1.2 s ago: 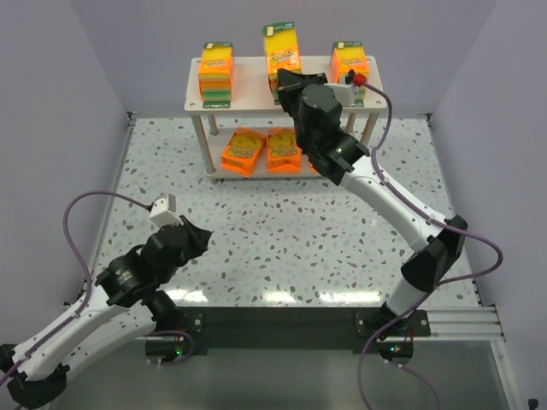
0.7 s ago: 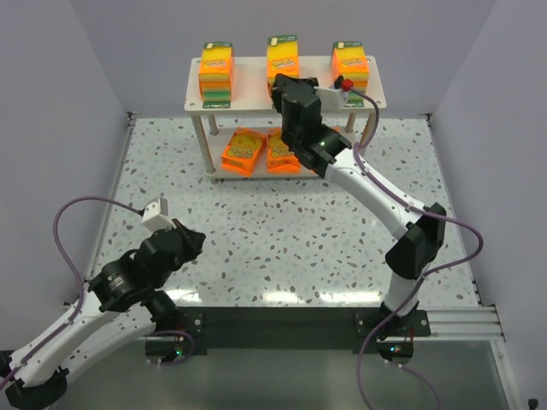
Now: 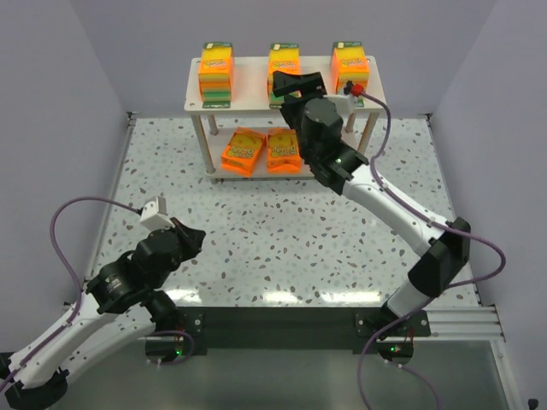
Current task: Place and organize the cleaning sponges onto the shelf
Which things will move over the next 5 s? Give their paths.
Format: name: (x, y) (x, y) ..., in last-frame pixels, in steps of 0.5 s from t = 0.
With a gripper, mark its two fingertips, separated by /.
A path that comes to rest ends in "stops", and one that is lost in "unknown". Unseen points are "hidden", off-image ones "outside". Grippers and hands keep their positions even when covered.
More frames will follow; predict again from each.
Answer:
robot's left gripper: (203, 231)/(203, 231) (221, 213)/(242, 211) (226, 182)/(237, 169) (238, 166)/(242, 155) (238, 164)/(240, 157) (238, 160)/(239, 155) (237, 159)/(237, 159) (238, 169)/(238, 169) (237, 162)/(237, 162) (239, 167)/(239, 150) (237, 168)/(247, 153)
robot's right gripper: (278, 71)/(288, 92) (293, 179)/(310, 185) (316, 218)/(334, 221) (322, 233)/(341, 236) (324, 237)/(344, 239) (325, 238)/(344, 241) (324, 242)/(343, 245) (321, 243)/(340, 247) stops

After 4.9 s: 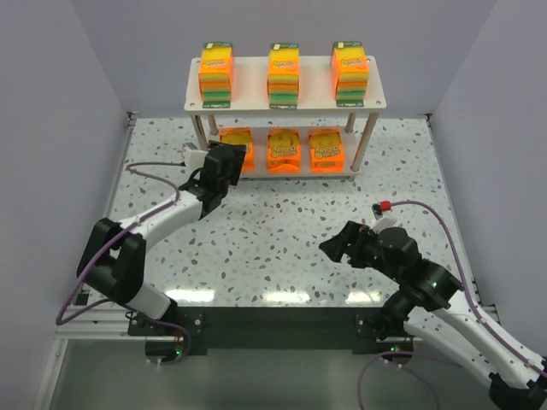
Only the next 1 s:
robot's left gripper: (238, 165)/(243, 146) (224, 176)/(248, 171) (205, 189)/(233, 196)
robot's right gripper: (320, 245)/(343, 248) (324, 237)/(349, 238) (333, 230)/(360, 231)

